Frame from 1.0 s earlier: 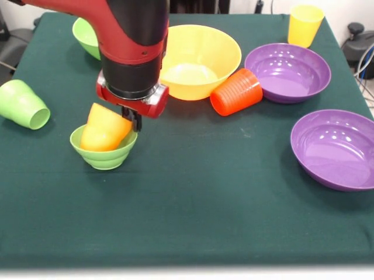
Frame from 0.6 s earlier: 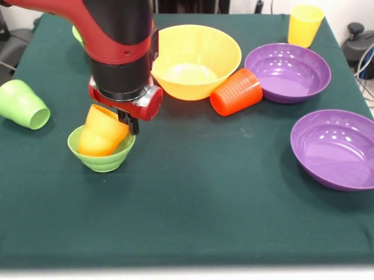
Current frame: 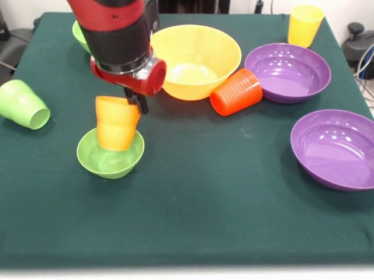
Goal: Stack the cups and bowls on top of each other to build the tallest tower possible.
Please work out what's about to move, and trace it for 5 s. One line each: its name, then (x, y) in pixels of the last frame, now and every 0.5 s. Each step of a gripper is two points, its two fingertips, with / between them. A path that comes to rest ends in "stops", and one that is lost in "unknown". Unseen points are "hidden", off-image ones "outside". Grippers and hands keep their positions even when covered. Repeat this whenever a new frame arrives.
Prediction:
light orange cup: (117, 123) (120, 122) (121, 129) (114, 135) (107, 144) (106, 146) (106, 146) (106, 146) (106, 146) (103, 151) (118, 135)
small green bowl: (110, 152) (110, 152) (110, 152) (110, 152) (110, 152) (110, 152) (110, 152) (110, 152) (110, 152) (108, 157) (119, 151)
robot gripper: (134, 109)/(145, 114) (137, 107)/(147, 112) (137, 114)/(148, 119) (130, 120)/(141, 125) (119, 117)/(145, 127) (113, 116)/(142, 127) (109, 107)/(139, 118) (107, 95)/(138, 105) (105, 93)/(136, 103) (99, 126)/(130, 135) (110, 130)/(140, 140)

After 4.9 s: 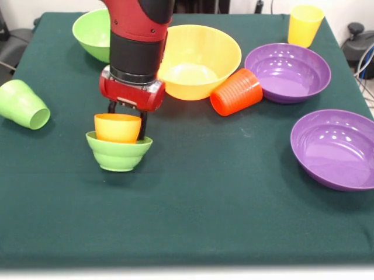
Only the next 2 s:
light orange cup: (117, 136) (113, 128) (103, 122) (97, 123) (96, 123)
small green bowl: (119, 151) (114, 145) (103, 140) (96, 141) (95, 142)
robot gripper: (110, 131)/(140, 141) (108, 121)/(137, 130) (105, 109)/(134, 118) (105, 92)/(134, 101) (98, 64)/(129, 73)

